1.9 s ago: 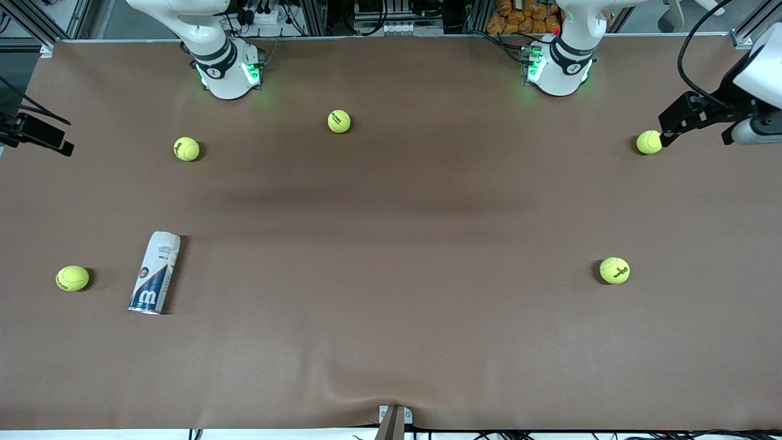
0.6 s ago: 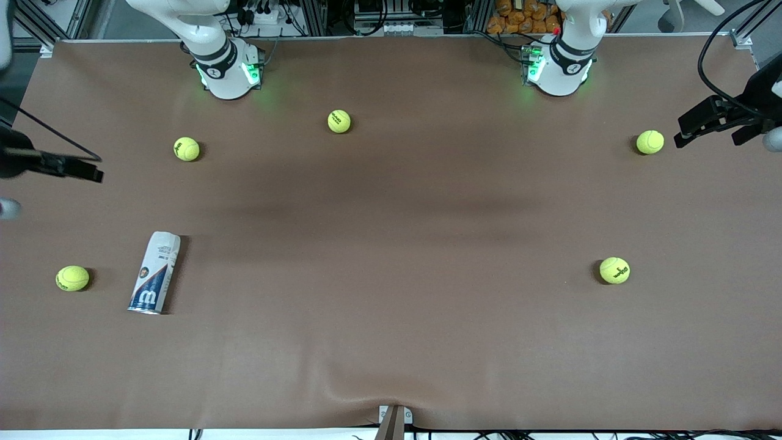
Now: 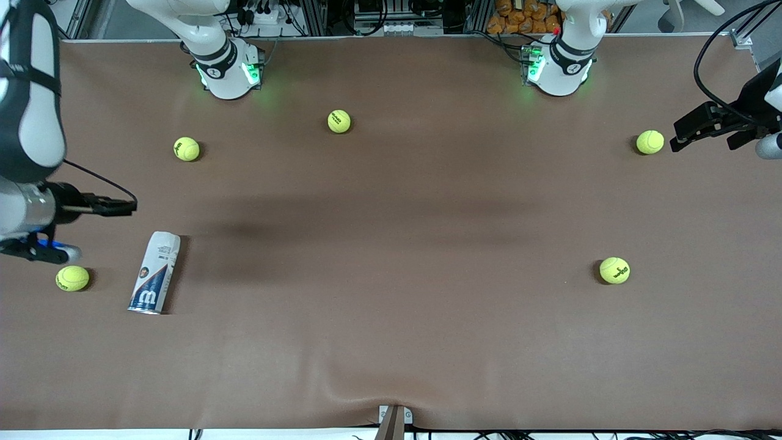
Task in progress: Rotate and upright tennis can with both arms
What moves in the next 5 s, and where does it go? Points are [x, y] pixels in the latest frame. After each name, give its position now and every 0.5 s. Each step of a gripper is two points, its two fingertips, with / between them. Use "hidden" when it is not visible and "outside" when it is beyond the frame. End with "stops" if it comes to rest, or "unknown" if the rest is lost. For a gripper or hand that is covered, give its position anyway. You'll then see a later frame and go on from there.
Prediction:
tennis ball can with white and blue label: [155, 273] [155, 273] [155, 273] [155, 273] [155, 273] [155, 274] [155, 278] [167, 290] [218, 295] [300, 280] [345, 260]
robot's left gripper: [674, 148]/[727, 145] [671, 150]/[724, 148] [672, 153]/[724, 150] [671, 155]/[723, 152] [673, 155]/[725, 152] [672, 154]/[724, 152] [681, 155]/[733, 153] [677, 160]/[729, 159] [673, 165]/[724, 164] stops
robot's right gripper: [95, 198]/[134, 205] [117, 234]/[153, 237] [136, 259]/[169, 263] [139, 266]/[170, 270] [142, 269]/[172, 272] [148, 268]/[178, 271] [151, 272]/[173, 274] [141, 290]/[166, 287] [212, 299]/[237, 286] [300, 284]/[315, 261] [353, 271]/[355, 245]

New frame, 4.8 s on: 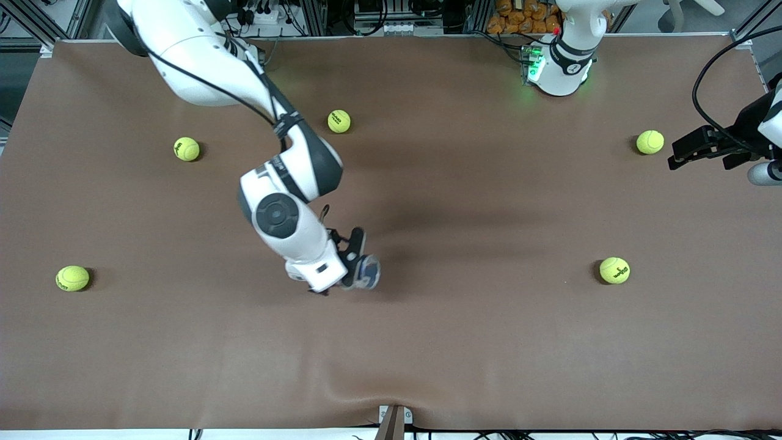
tennis ball can with white and blue label: [335, 265] [364, 251] [382, 245] [383, 251] [385, 258] stops
robot's left gripper: [672, 166]/[723, 165] [672, 169]/[722, 168] [670, 173]/[720, 172] [659, 178]/[709, 179] [588, 198]/[625, 200] [528, 230]/[547, 226] [473, 248]/[487, 237] [458, 257]/[470, 246] [429, 263]/[440, 253] [420, 268]/[431, 258] [408, 269]/[419, 259]
robot's right gripper: [332, 283]/[338, 257] [379, 252]/[377, 232] [377, 260]/[379, 239] [382, 274]/[386, 244] [383, 275]/[387, 245] [387, 272]/[388, 241] [379, 256]/[384, 223] [307, 295]/[324, 262] [214, 315]/[241, 285] [138, 285]/[171, 259] [118, 260]/[155, 238]

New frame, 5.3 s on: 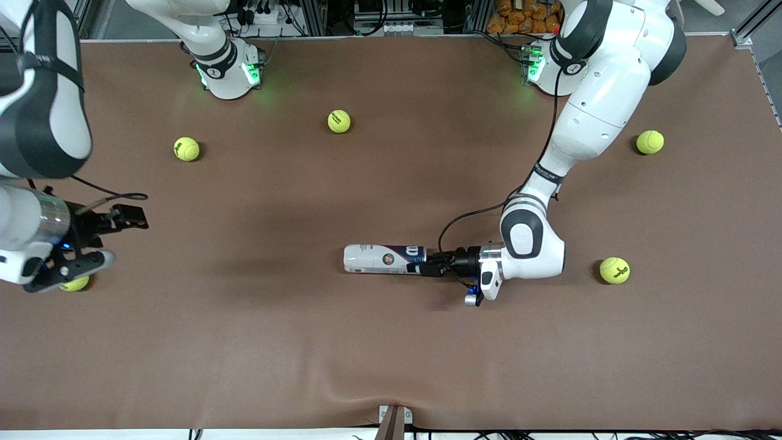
tennis ball can with white and blue label: [385, 259] [378, 262] [367, 249] [366, 224] [391, 211] [397, 215] stops
robot's left gripper: [407, 269]/[414, 262] [405, 275]/[405, 274] [396, 263]/[397, 262] [379, 227]/[380, 227] [388, 209]/[390, 209] [379, 200]/[383, 201] [377, 201]/[387, 205] [369, 195]/[404, 205] [432, 187]/[481, 191] [559, 167]/[614, 169] [598, 155]/[648, 152]
robot's right gripper: [103, 242]/[145, 225] [72, 215]/[121, 207] [46, 193]/[99, 191] [31, 156]/[81, 161] [44, 138]/[93, 145] [37, 144]/[87, 149] [37, 145]/[86, 150] [40, 150]/[89, 154] stops

